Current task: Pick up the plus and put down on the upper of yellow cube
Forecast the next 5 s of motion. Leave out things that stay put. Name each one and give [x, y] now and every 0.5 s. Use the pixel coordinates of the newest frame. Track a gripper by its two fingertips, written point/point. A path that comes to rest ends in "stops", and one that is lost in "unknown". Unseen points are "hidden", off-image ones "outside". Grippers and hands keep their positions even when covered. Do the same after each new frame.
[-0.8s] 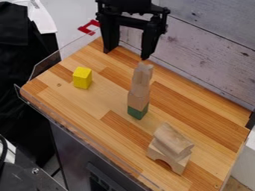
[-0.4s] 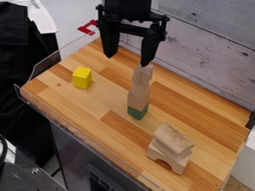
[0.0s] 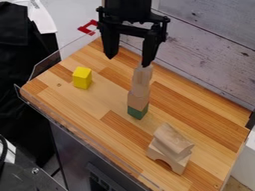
wooden plus-shaped block: [143, 73] [143, 73] [143, 73] [143, 73] [143, 73] [138, 64] [118, 38] [91, 33] [80, 52] [88, 61] [92, 65]
black robot gripper: [110, 59]/[145, 67] [115, 66]/[149, 74] [120, 73]/[154, 82] [121, 79]/[155, 90] [123, 83]/[154, 93] [124, 74]/[148, 80] [106, 47]/[126, 51] [81, 41]/[98, 44] [71, 59]/[86, 62] [79, 69]/[94, 72] [83, 71]/[97, 75]

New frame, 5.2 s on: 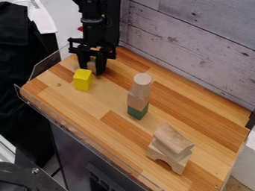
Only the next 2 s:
black robot gripper: [84, 71]/[98, 75] [79, 65]/[103, 70] [70, 34]/[98, 39] [80, 42]/[111, 49] [94, 52]/[126, 61]

